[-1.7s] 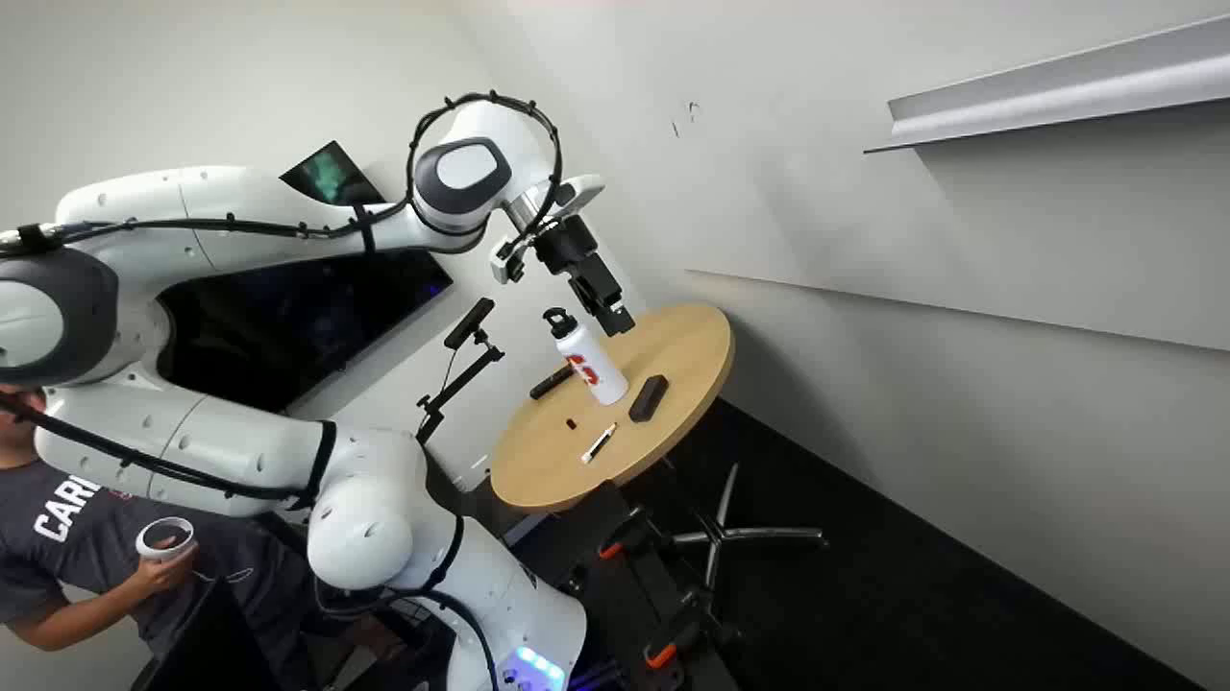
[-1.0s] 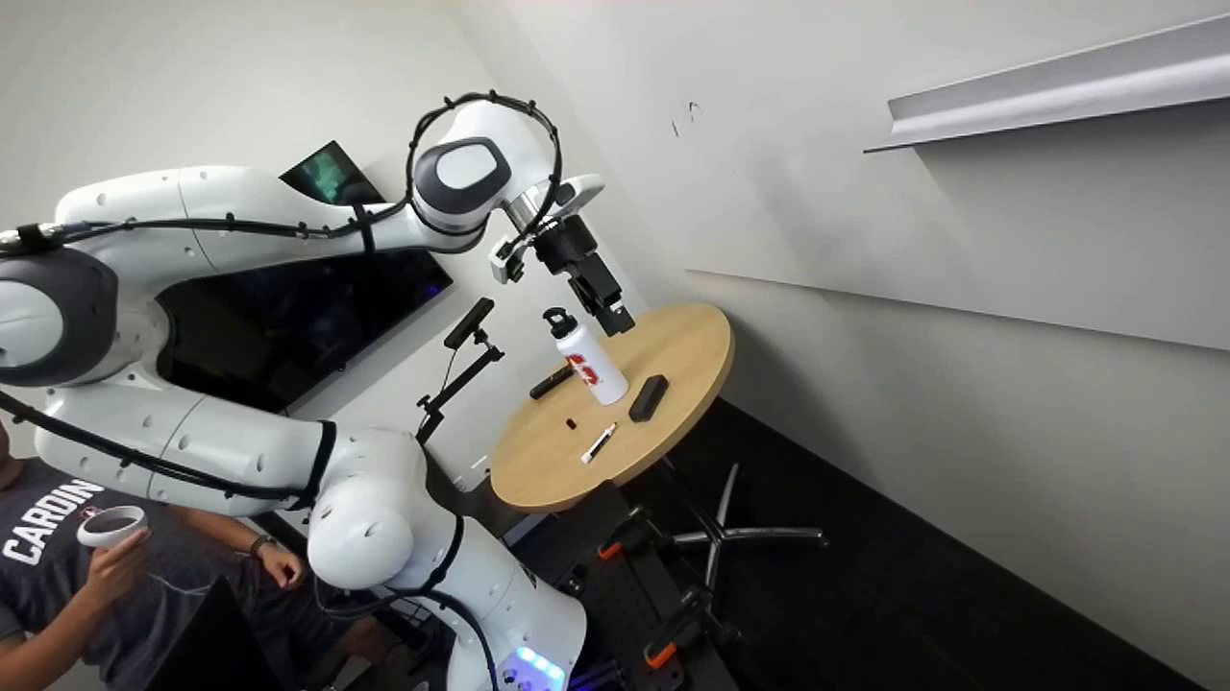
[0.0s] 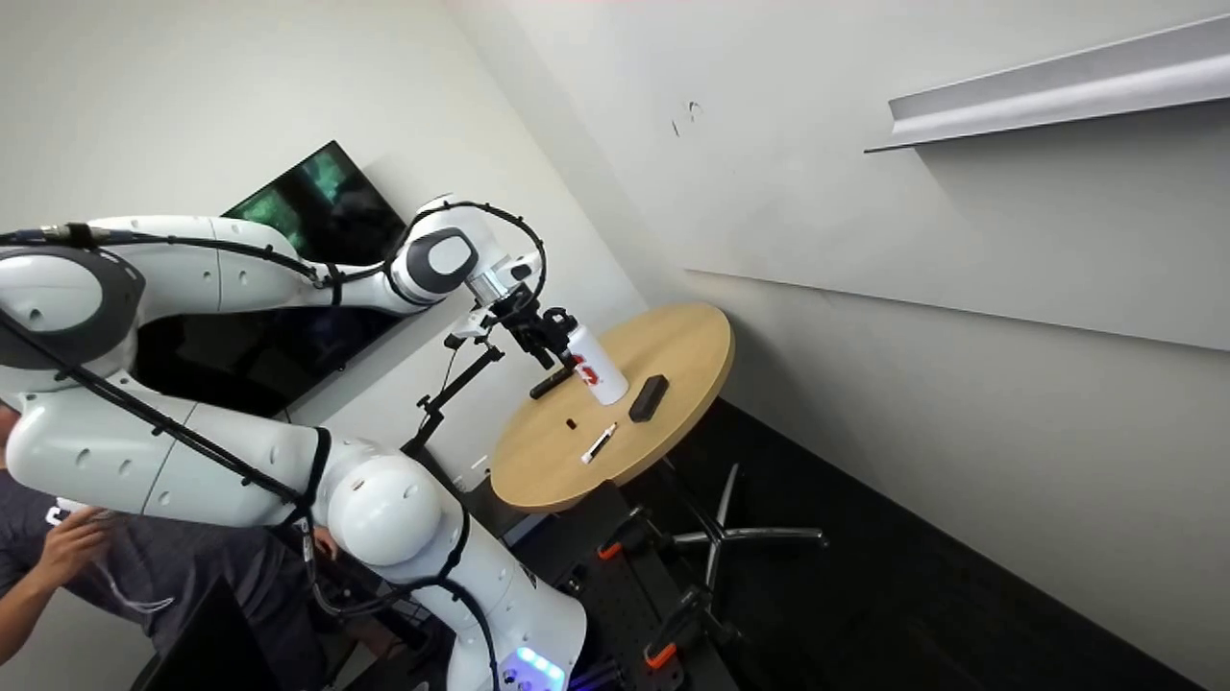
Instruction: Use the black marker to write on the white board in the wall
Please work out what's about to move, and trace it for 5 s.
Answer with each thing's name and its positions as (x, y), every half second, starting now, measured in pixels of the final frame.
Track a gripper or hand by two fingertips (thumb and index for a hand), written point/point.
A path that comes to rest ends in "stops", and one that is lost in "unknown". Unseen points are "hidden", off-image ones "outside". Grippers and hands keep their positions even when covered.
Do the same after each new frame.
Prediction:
white VR controller: (75, 520) (93, 542) (123, 552) (107, 541) (104, 531) (143, 526) (159, 523) (156, 527) (154, 535) (156, 544) (142, 546)
hand on the left: (85, 513)/(110, 522) (95, 544)/(117, 555) (122, 556)/(138, 571) (107, 544)/(123, 561) (103, 534)/(121, 550) (142, 530)/(157, 545) (159, 527)/(173, 541) (154, 532)/(169, 547) (150, 539)/(166, 555) (155, 548)/(169, 563) (141, 550)/(156, 565)
gripper: (574, 366)/(552, 366) (575, 367)/(553, 368) (569, 394)/(547, 391) (575, 418)/(553, 413) (575, 416)/(553, 411) (572, 417)/(552, 411) (575, 419)/(554, 415) (581, 428)/(559, 422) (591, 432)/(571, 426) (603, 441)/(583, 436) (610, 446)/(589, 440)

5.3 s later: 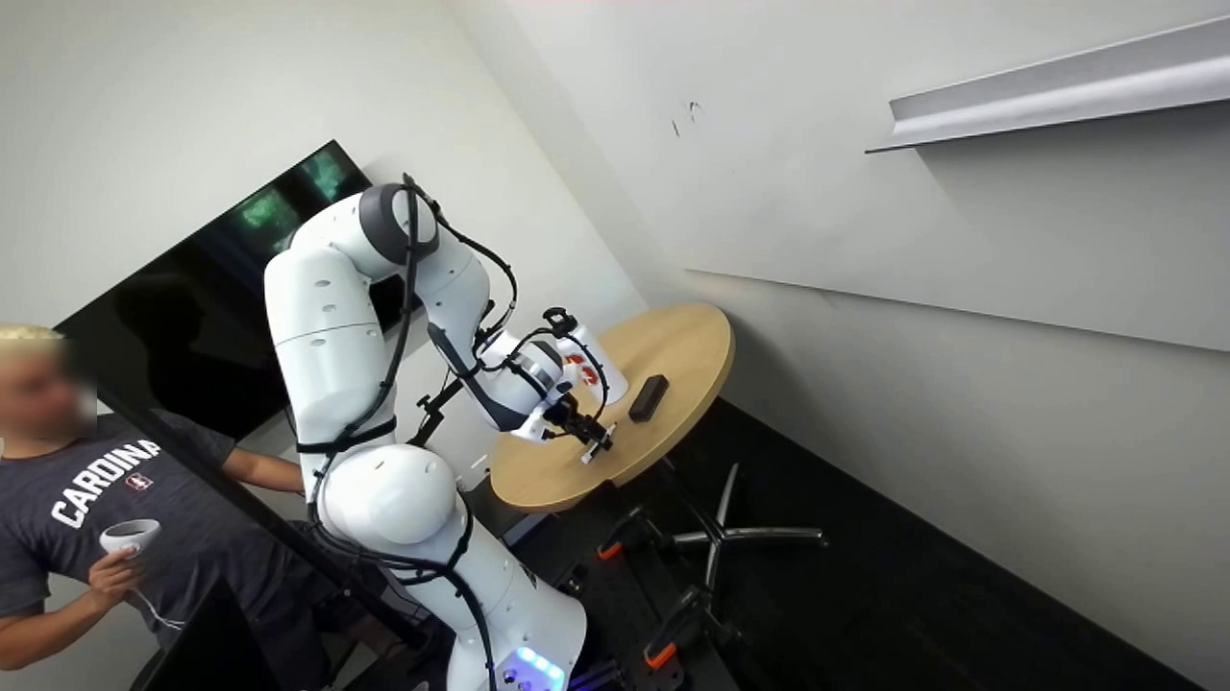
black and white marker: (600, 441) (599, 443) (595, 440) (576, 426) (563, 392) (574, 374) (574, 303) (567, 270) (574, 245) (588, 218) (603, 192)
white VR controller: (127, 545) (130, 544) (112, 519) (93, 474) (102, 526) (115, 507) (114, 471) (108, 540) (126, 528) (140, 516) (153, 507)
hand on the left: (125, 549)/(140, 564) (128, 548)/(143, 563) (112, 524)/(126, 540) (93, 474)/(111, 494) (104, 530)/(133, 526) (117, 512)/(142, 510) (119, 474)/(146, 472) (110, 542)/(139, 538) (129, 531)/(159, 521) (143, 520)/(173, 510) (155, 511)/(183, 503)
gripper: (608, 446)/(587, 441) (604, 447)/(590, 444) (597, 445)/(592, 444) (579, 429)/(575, 428) (566, 396)/(562, 396) (574, 386)/(570, 386) (579, 309)/(577, 310) (570, 273)/(567, 275) (576, 259)/(573, 261) (593, 196)/(590, 202) (600, 183)/(597, 190)

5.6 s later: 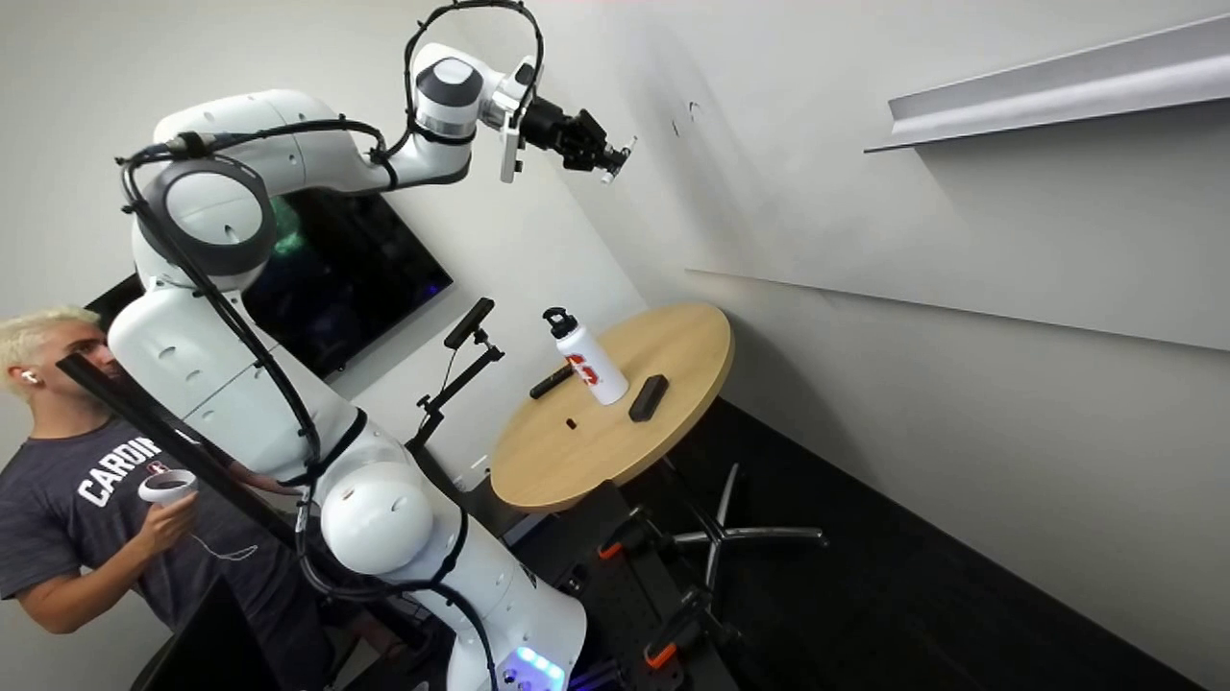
black and white marker: (621, 159) (627, 148) (634, 136) (640, 128) (646, 127) (646, 124) (646, 122) (650, 129) stops
white VR controller: (169, 497) (178, 498) (186, 499) (189, 500) (181, 503) (182, 514) (183, 525) (181, 532) (156, 537) (172, 545) (164, 547)
hand on the left: (169, 501)/(196, 495) (178, 502)/(205, 497) (188, 502)/(215, 500) (191, 503)/(218, 501) (183, 505)/(208, 501) (184, 518)/(210, 512) (184, 531)/(211, 523) (183, 538)/(210, 532) (158, 545)/(184, 536) (174, 549)/(201, 543) (166, 553)/(192, 546)
gripper: (624, 162)/(621, 168) (632, 138)/(629, 145) (635, 130)/(632, 136) (646, 131)/(642, 137) (649, 129)/(645, 134) (648, 124)/(644, 130) (650, 124)/(646, 129) (655, 132)/(651, 136) (657, 131)/(653, 136) (658, 122)/(654, 126) (664, 131)/(660, 135)

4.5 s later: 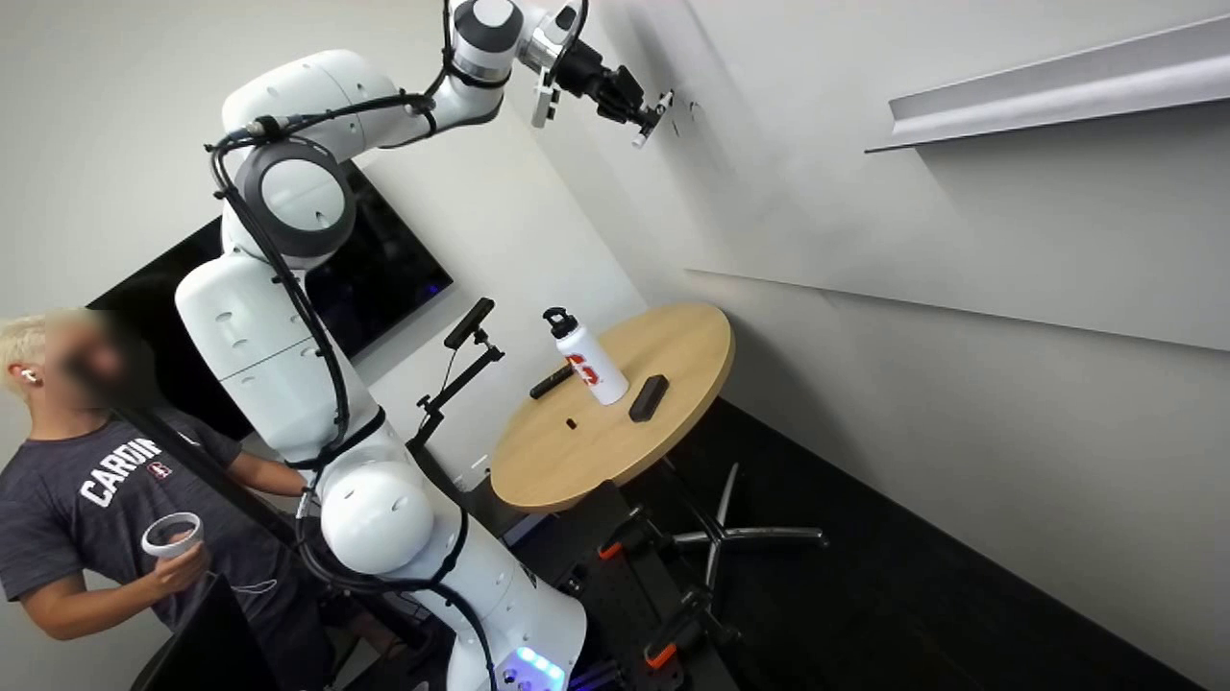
black and white marker: (653, 119) (658, 124) (662, 129) (665, 123) (669, 130) (665, 137) (656, 143) (653, 155) (652, 169) (630, 179) (605, 188)
white VR controller: (173, 545) (164, 548) (154, 550) (158, 558) (171, 552) (176, 538) (178, 524) (188, 533) (76, 530) (72, 534) (86, 539)
hand on the left: (175, 549)/(202, 543) (166, 553)/(192, 546) (156, 557)/(181, 548) (160, 565)/(185, 556) (173, 559)/(198, 551) (178, 545)/(204, 536) (180, 528)/(207, 519) (188, 538)/(215, 532) (77, 536)/(109, 527) (72, 540)/(100, 537) (85, 545)/(108, 549)
gripper: (658, 122)/(654, 127) (664, 131)/(660, 135) (668, 134)/(664, 138) (668, 124)/(665, 128) (674, 130)/(671, 134) (674, 145)/(671, 149) (661, 146)/(657, 150) (658, 159)/(654, 162) (662, 173)/(658, 176) (604, 181)/(601, 187) (613, 191)/(609, 197)

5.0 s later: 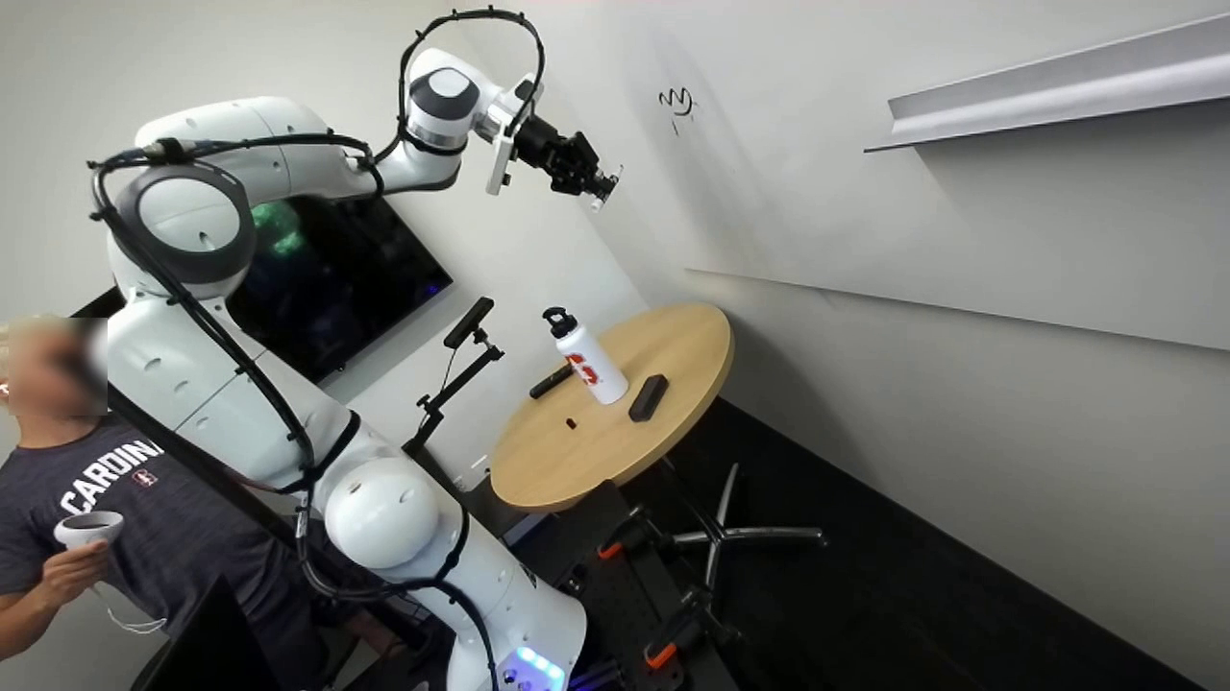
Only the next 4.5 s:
black and white marker: (605, 188) (593, 258) (577, 326) (577, 332) (559, 382) (567, 416) (580, 432) (586, 441) stops
white VR controller: (86, 539) (56, 570) (77, 553) (117, 511) (88, 551) (126, 553) (143, 550) (113, 544) (62, 529) (25, 516)
hand on the left: (85, 545)/(108, 549) (56, 578)/(84, 572) (81, 557)/(108, 549) (119, 515)/(146, 509) (90, 553)/(117, 541) (128, 559)/(153, 547) (145, 555)/(170, 543) (114, 548)/(139, 536) (63, 533)/(88, 521) (27, 520)/(50, 505)
gripper: (613, 191)/(609, 197) (599, 262)/(594, 267) (585, 329)/(579, 333) (585, 332)/(579, 337) (566, 379)/(560, 385) (566, 418)/(560, 423) (585, 427)/(579, 432) (587, 438)/(577, 446) (584, 418)/(560, 439) (570, 393)/(545, 421)

